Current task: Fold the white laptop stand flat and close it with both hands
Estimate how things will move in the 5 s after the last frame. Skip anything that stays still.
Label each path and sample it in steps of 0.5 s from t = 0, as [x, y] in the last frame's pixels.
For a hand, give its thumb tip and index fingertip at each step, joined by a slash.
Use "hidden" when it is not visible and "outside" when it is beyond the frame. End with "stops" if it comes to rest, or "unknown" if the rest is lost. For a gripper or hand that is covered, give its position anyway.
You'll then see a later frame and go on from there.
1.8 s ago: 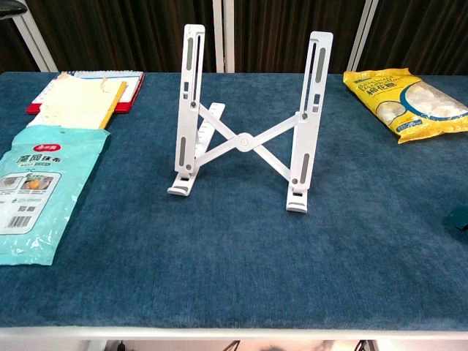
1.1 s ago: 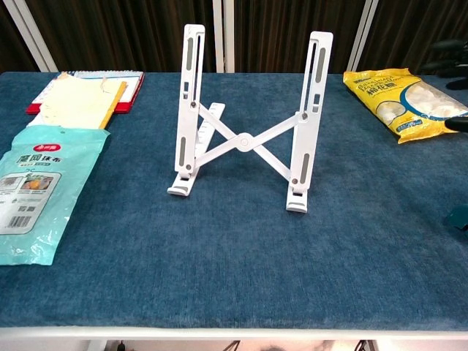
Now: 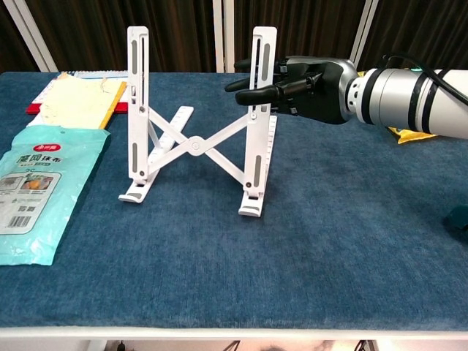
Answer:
white laptop stand: [199, 133] [190, 145] [186, 148] [186, 147] [186, 147] [186, 148] [182, 152] [178, 155] [179, 154] [186, 150] [196, 160]
left robot hand: outside outside outside [75, 121]/[112, 65] [94, 128]/[129, 71] [118, 144]/[150, 86] [114, 172]/[150, 118] [97, 176]/[137, 114] [43, 134]/[70, 68] [7, 59]/[25, 55] [36, 103]/[66, 64]
right robot hand: [236, 98]/[235, 65] [233, 99]/[213, 77] [242, 86]/[215, 70] [318, 36]/[286, 25] [365, 26]/[324, 9] [365, 50]/[316, 24] [359, 68]/[313, 36] [328, 118]/[288, 65] [249, 152]/[229, 81] [245, 96]/[255, 40] [290, 73]/[291, 26]

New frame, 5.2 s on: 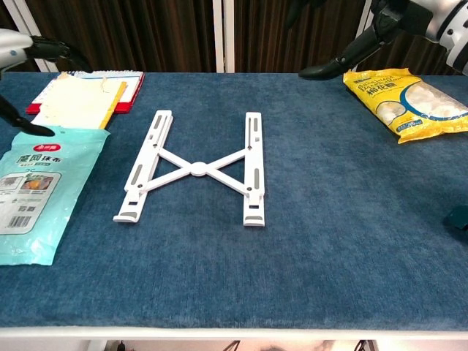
white laptop stand: [199, 167] [199, 167] [199, 167] [200, 167] [204, 166] [208, 171] [211, 178] [211, 178] [208, 177] [204, 174] [200, 173]
left robot hand: [54, 134]/[92, 71] [113, 137]/[148, 83] [134, 142]/[163, 92] [141, 145]/[168, 100] [151, 147]/[180, 108] [168, 156]/[196, 117] [147, 145]/[169, 92] [76, 128]/[90, 59] [31, 131]/[29, 62] [21, 132]/[8, 65] [14, 135]/[4, 66]
right robot hand: [299, 74]/[287, 27] [292, 134]/[290, 98] [281, 161]/[280, 129] [273, 176]/[269, 147] [264, 183]/[256, 153] [255, 186]/[246, 156] [253, 191]/[206, 147] [258, 190]/[169, 147] [253, 192]/[166, 168] [237, 197]/[151, 174] [222, 195]/[157, 176]

